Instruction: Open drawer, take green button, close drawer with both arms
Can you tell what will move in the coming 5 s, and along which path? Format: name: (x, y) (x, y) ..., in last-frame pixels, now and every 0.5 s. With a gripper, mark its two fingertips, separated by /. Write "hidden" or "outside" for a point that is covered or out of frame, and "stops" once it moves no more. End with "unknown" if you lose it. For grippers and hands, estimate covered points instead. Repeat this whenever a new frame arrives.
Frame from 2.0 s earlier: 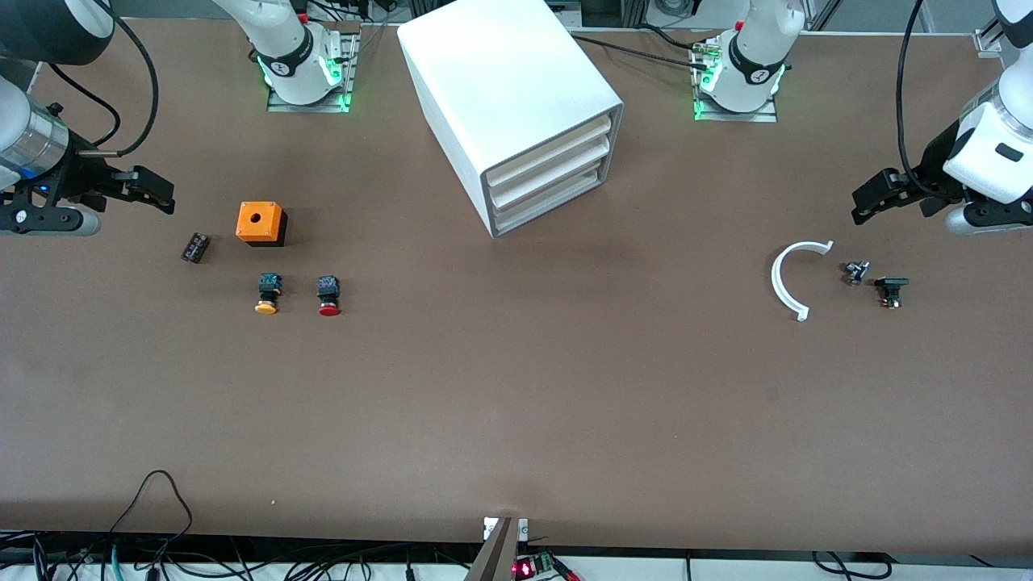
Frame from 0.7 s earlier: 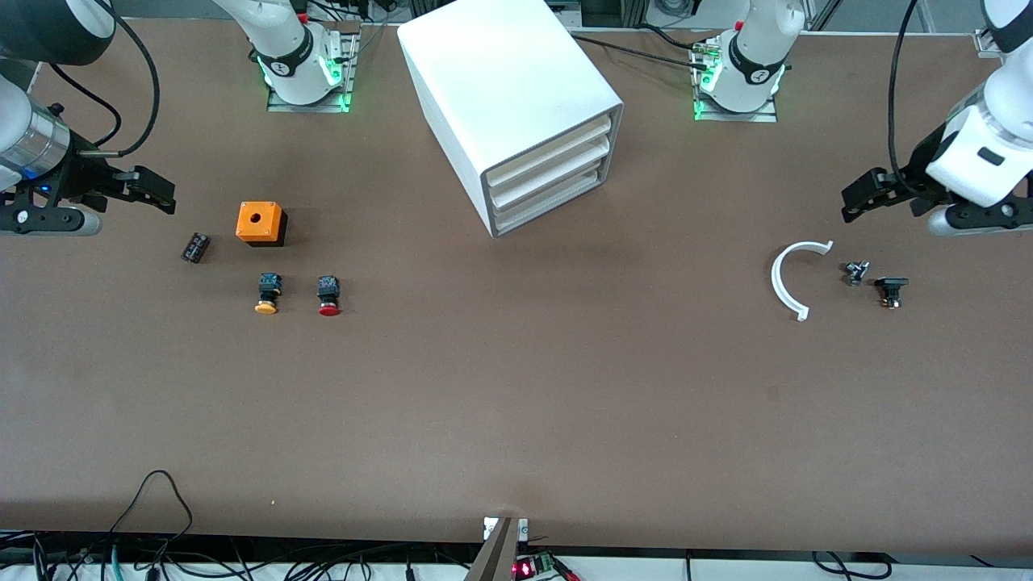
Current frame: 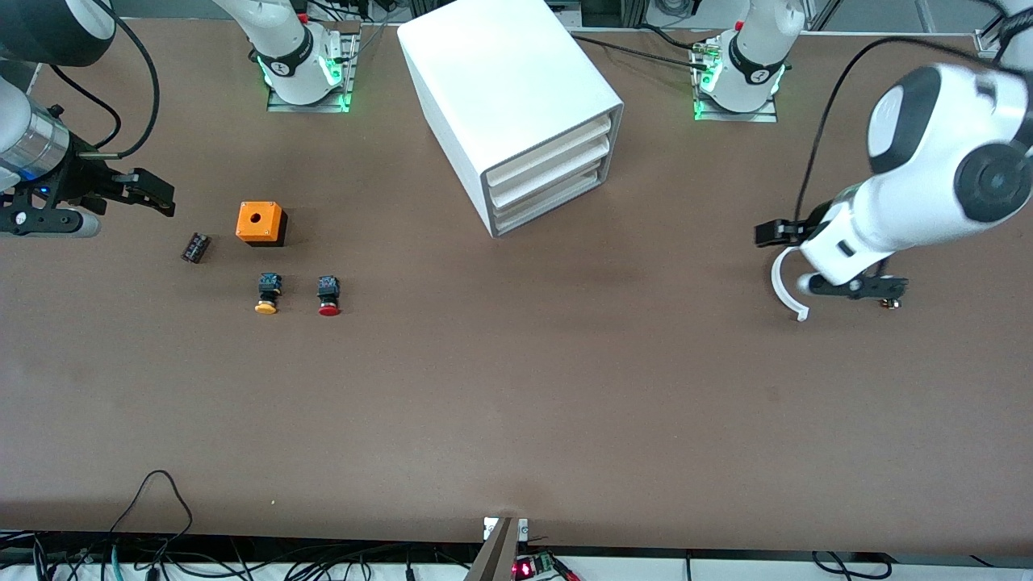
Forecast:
white drawer: (523, 161) (523, 161) (523, 161) (523, 161) (527, 166) (551, 195) (573, 224) stops
green push button: hidden hidden hidden hidden hidden (549, 215) (571, 245) stops
robot's left gripper: (760, 240)/(814, 243) (649, 226)/(681, 229) (589, 190)/(613, 198) (562, 170)/(586, 179) (559, 173)/(571, 177) (598, 232)/(608, 235) (616, 263)/(634, 266) (684, 291)/(708, 295) (802, 251)/(846, 268) (865, 212)/(929, 224) (865, 213)/(932, 212)
robot's right gripper: (106, 209)/(169, 211) (105, 212)/(168, 214) (105, 213)/(168, 215) (106, 213)/(169, 215) (108, 213)/(170, 215) (117, 218)/(178, 218) (223, 268)/(278, 259) (363, 280)/(410, 258) (480, 284)/(516, 247) (538, 268)/(554, 225) (546, 266)/(550, 223)

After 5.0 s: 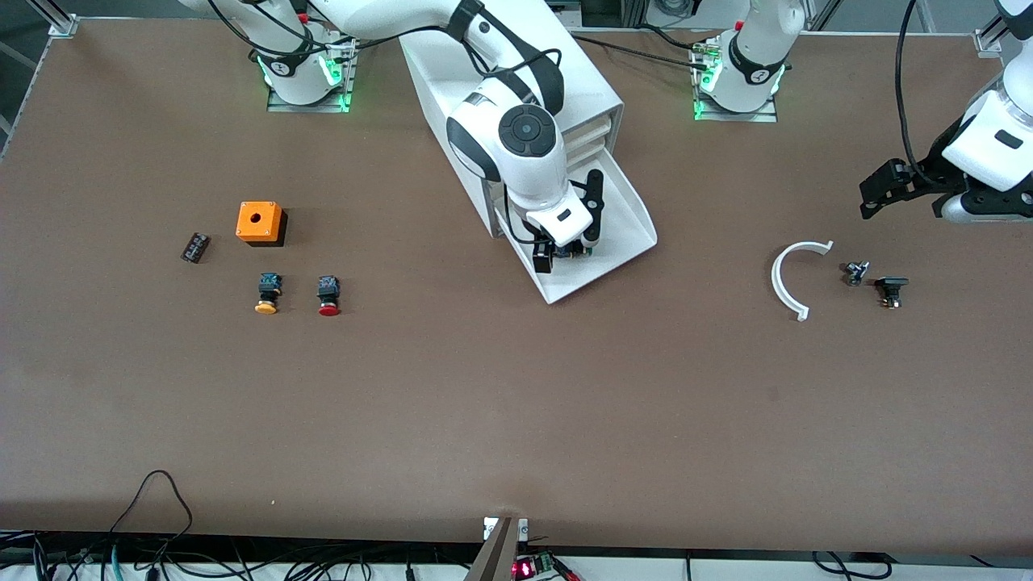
green push button: (571, 245) (571, 245) (571, 245) (571, 245) (571, 245) (574, 245) (587, 245) (538, 280) (432, 295) (374, 303) (372, 301)
robot's left gripper: (865, 213)/(932, 212) (867, 216)/(932, 209) (865, 213)/(932, 212) (865, 213)/(932, 212) (865, 213)/(932, 212) (865, 213)/(932, 212) (864, 213)/(931, 213) (825, 235)/(888, 237) (701, 300)/(749, 292) (644, 313)/(684, 301) (618, 300)/(656, 289)
robot's right gripper: (546, 266)/(550, 223) (546, 266)/(546, 224) (559, 265)/(558, 224) (561, 268)/(560, 227) (563, 263)/(561, 228) (567, 255)/(565, 237) (582, 252)/(584, 234) (515, 289)/(528, 272) (410, 306)/(430, 297) (353, 309)/(373, 309) (363, 298)/(381, 300)

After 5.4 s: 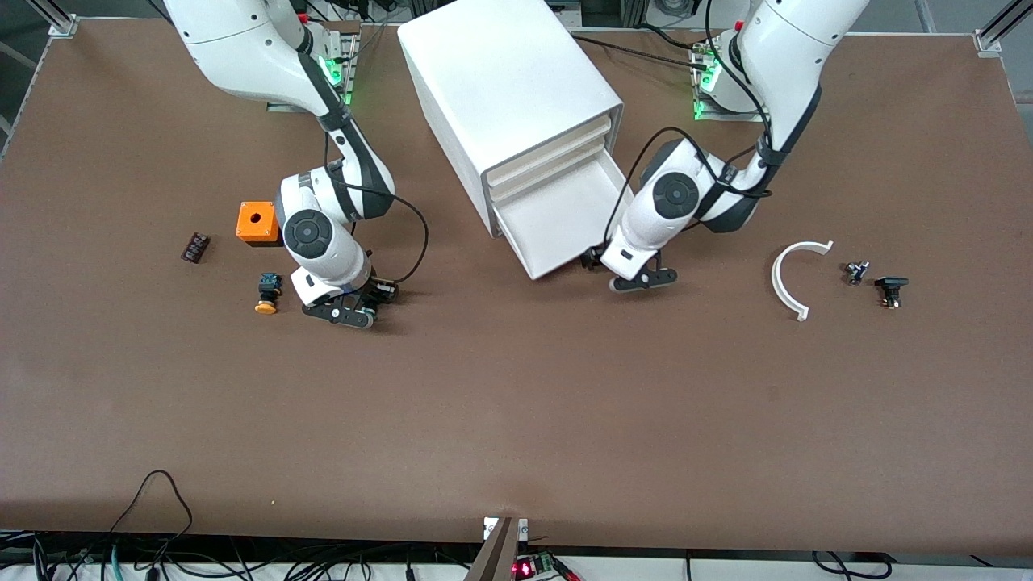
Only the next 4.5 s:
white drawer: (558, 203) (537, 176) (525, 163) stops
robot's left gripper: (590, 266)/(629, 260) (568, 228)/(608, 227) (562, 207)/(602, 208) (555, 197)/(595, 199) (618, 261)/(660, 253) (735, 280)/(783, 262) (836, 224)/(892, 206) (839, 203)/(901, 190) (878, 191)/(944, 189) (882, 186)/(950, 188)
robot's right gripper: (360, 293)/(385, 299) (342, 293)/(385, 304) (281, 297)/(329, 312) (188, 279)/(245, 286) (105, 253)/(164, 255) (103, 241)/(161, 242) (115, 217)/(174, 219) (114, 217)/(174, 218) (109, 214)/(169, 216) (109, 208)/(169, 209)

